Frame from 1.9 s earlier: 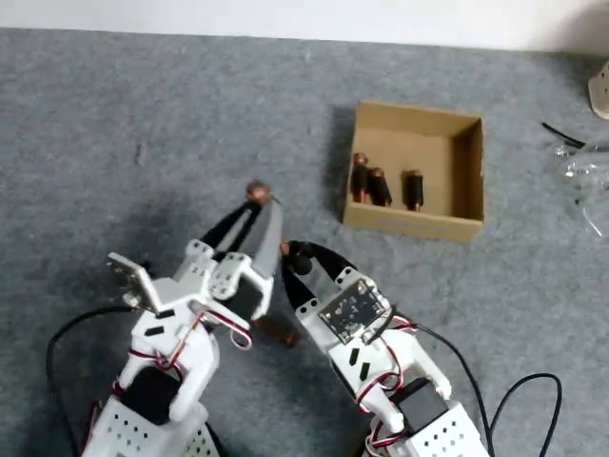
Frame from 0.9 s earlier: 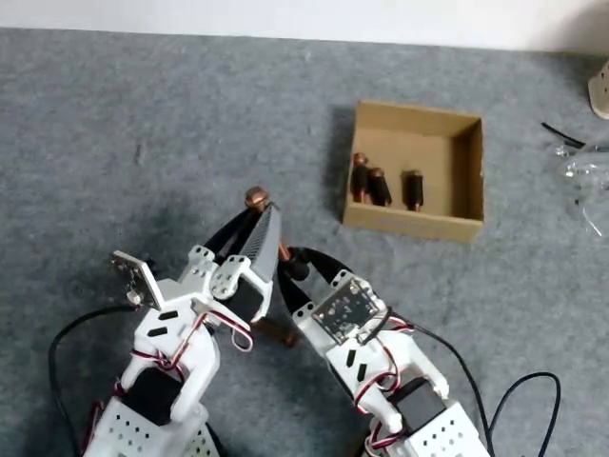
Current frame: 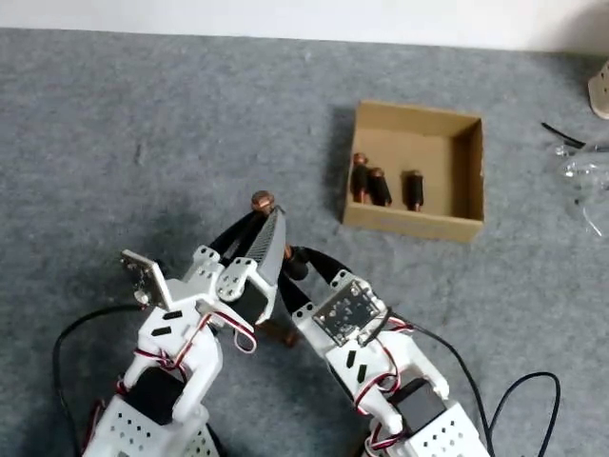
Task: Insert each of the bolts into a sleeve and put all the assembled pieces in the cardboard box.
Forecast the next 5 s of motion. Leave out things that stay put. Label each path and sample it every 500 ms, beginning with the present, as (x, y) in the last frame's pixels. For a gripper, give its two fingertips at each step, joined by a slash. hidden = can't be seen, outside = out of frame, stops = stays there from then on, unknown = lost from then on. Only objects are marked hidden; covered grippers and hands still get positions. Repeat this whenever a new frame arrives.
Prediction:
copper bolt: (276, 228) (286, 243) (297, 254) (315, 255) (334, 247) (358, 240) (368, 206) (377, 191) (386, 190) (393, 189) (393, 189)
black sleeve: (295, 265) (300, 263) (304, 262) (316, 256) (333, 246) (357, 239) (368, 206) (378, 193) (387, 194) (394, 194) (395, 193)
left gripper: (259, 211)/(279, 208) (269, 227)/(290, 223) (276, 237)/(305, 238) (254, 223)/(304, 234) (190, 200)/(200, 200) (193, 220)/(200, 222) (193, 220)/(200, 222) (193, 220)/(200, 222) (193, 220)/(200, 222) (191, 219)/(197, 221) (178, 216)/(185, 217)
right gripper: (282, 262)/(301, 248) (287, 257)/(305, 246) (291, 257)/(311, 245) (304, 256)/(326, 242) (319, 243)/(341, 231) (342, 234)/(365, 225) (353, 203)/(377, 195) (364, 190)/(388, 184) (375, 190)/(398, 187) (378, 192)/(400, 189) (351, 200)/(371, 194)

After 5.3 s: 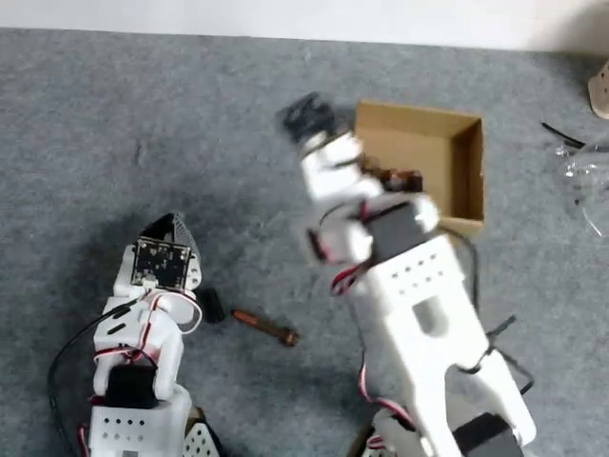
left gripper: (170, 214)/(178, 215) (152, 214)/(160, 215) (82, 224)/(91, 226) (7, 256)/(14, 260) (1, 266)/(4, 268) (0, 268)/(2, 269) (0, 268)/(2, 269) (0, 268)/(2, 269) (7, 251)/(16, 255) (107, 226)/(115, 227) (194, 270)/(201, 273)
right gripper: (335, 205)/(353, 197) (290, 268)/(307, 254) (253, 295)/(272, 277) (211, 302)/(235, 285) (198, 301)/(228, 286) (198, 306)/(226, 295) (204, 301)/(228, 292) (211, 288)/(232, 281) (264, 200)/(285, 192) (383, 163)/(406, 161) (387, 207)/(413, 205)

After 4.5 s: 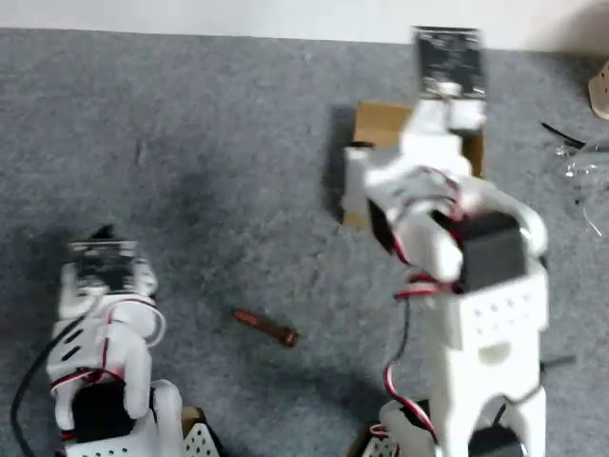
black sleeve: hidden hidden (405, 251) (400, 265) (425, 266) (431, 265) (431, 265) (431, 265) (430, 262) (430, 262) (419, 261)
left gripper: (107, 226)/(115, 227) (194, 270)/(201, 273) (263, 307)/(268, 315) (262, 317)/(260, 338) (263, 312)/(257, 346) (267, 313)/(260, 348) (270, 315)/(264, 346) (273, 319)/(267, 341) (275, 323)/(271, 337) (273, 305)/(273, 319) (261, 255)/(272, 267)
right gripper: (383, 163)/(406, 161) (387, 207)/(413, 205) (391, 246)/(418, 243) (388, 260)/(413, 257) (412, 260)/(438, 261) (419, 258)/(444, 260) (419, 258)/(444, 260) (419, 258)/(444, 260) (418, 256)/(444, 258) (418, 255)/(443, 257) (407, 255)/(432, 255)

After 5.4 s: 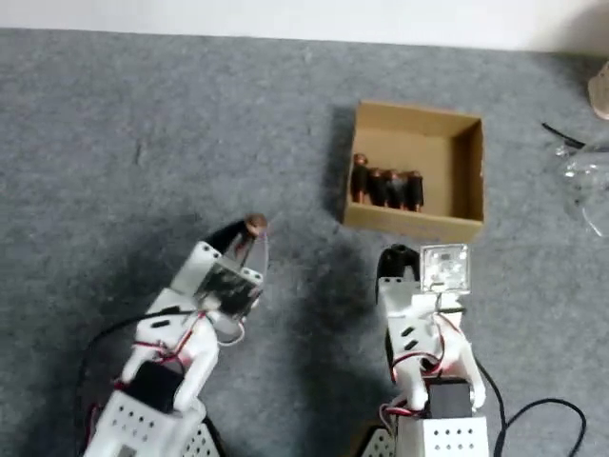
copper bolt: (248, 235) (207, 195) (213, 193) (267, 210) (290, 223) (283, 222) (294, 231) (305, 240) (316, 248) (337, 239) (358, 232)
black sleeve: (398, 260) (346, 245) (305, 248) (304, 248) (304, 254) (307, 252) (311, 252) (314, 251) (317, 250) (337, 240) (357, 233)
left gripper: (246, 223)/(265, 231) (197, 187)/(219, 193) (190, 189)/(208, 178) (241, 200)/(264, 195) (268, 210)/(292, 207) (261, 208)/(284, 203) (260, 213)/(297, 217) (260, 219)/(311, 232) (260, 225)/(324, 247) (205, 211)/(268, 208) (192, 208)/(211, 208)
right gripper: (385, 253)/(410, 250) (333, 240)/(356, 231) (291, 243)/(312, 230) (290, 243)/(311, 230) (291, 249)/(313, 236) (292, 247)/(314, 234) (296, 246)/(317, 233) (300, 246)/(321, 232) (304, 246)/(324, 230) (321, 235)/(345, 222) (344, 225)/(368, 216)

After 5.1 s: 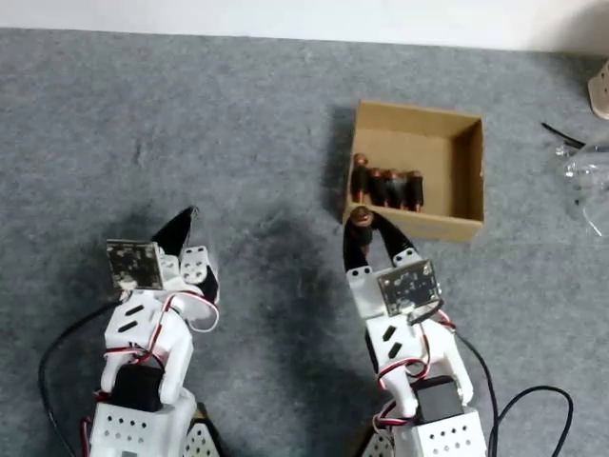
copper bolt: (363, 230) (367, 195) (408, 112) (426, 150) (440, 180) (441, 179) (442, 179) hidden (442, 179) stops
black sleeve: (362, 231) (367, 197) (408, 115) (426, 147) (440, 173) (441, 171) (442, 171) hidden (442, 171) stops
left gripper: (191, 208)/(199, 209) (193, 210)/(199, 211) (193, 210)/(199, 211) (193, 210)/(199, 211) (193, 210)/(199, 211) (193, 210)/(199, 211) (193, 210)/(199, 211) (193, 210)/(199, 211) (192, 215)/(198, 216) (187, 240)/(193, 242) (181, 265)/(188, 267)
right gripper: (348, 223)/(373, 214) (353, 191)/(378, 184) (396, 114)/(420, 111) (414, 145)/(439, 145) (431, 166)/(458, 168) (447, 144)/(476, 148) (456, 133)/(483, 137) (430, 186)/(454, 186) (396, 262)/(414, 262) (393, 280)/(408, 279) (390, 298)/(402, 297)

